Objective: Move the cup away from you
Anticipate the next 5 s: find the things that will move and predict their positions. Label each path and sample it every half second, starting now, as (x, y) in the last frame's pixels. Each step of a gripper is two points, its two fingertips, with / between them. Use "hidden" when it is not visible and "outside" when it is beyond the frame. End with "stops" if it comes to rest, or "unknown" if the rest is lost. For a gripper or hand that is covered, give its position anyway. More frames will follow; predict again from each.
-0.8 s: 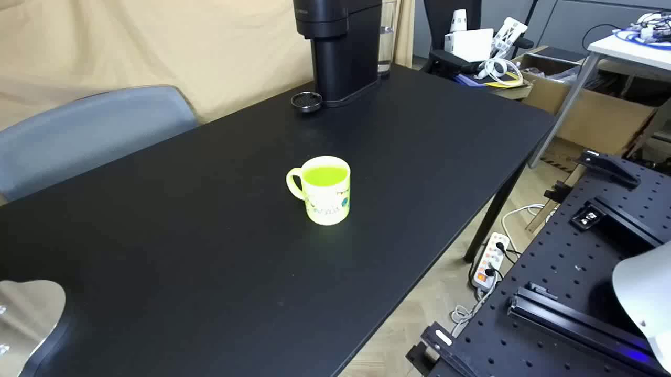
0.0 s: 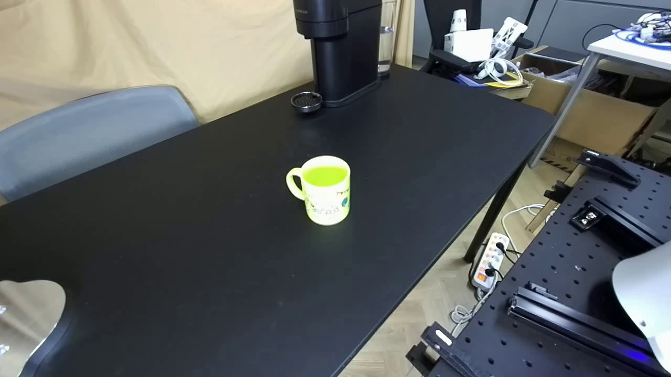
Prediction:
lime green mug: (323, 191) (323, 191) (323, 191) (323, 191) (323, 191) (323, 191) (326, 193) (332, 196) (337, 200) (329, 176) (319, 143)
black two-finger gripper: outside outside outside (378, 99)/(407, 74) (350, 134)/(379, 106) (326, 164)/(355, 139) (322, 179)/(347, 158) (337, 181)/(352, 167) (352, 183)/(358, 175) (346, 160)/(350, 155) (335, 130)/(340, 126)

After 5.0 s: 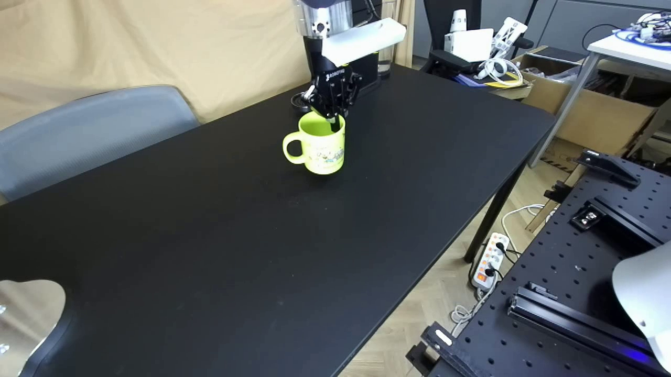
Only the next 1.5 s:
black two-finger gripper: (335, 130)/(340, 126) (328, 131)/(332, 127) (317, 130)/(334, 119) (301, 121)/(332, 109)

